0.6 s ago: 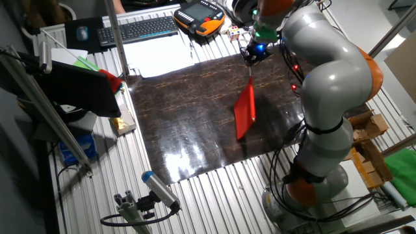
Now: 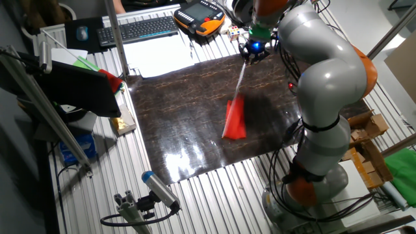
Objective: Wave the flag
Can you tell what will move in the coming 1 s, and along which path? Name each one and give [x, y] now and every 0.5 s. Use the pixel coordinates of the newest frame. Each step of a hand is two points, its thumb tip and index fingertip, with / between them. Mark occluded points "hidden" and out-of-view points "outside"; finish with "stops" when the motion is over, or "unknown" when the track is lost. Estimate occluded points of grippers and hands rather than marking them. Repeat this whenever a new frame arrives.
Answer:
human hand: outside [142, 9]/[150, 6] [150, 7]/[157, 3]

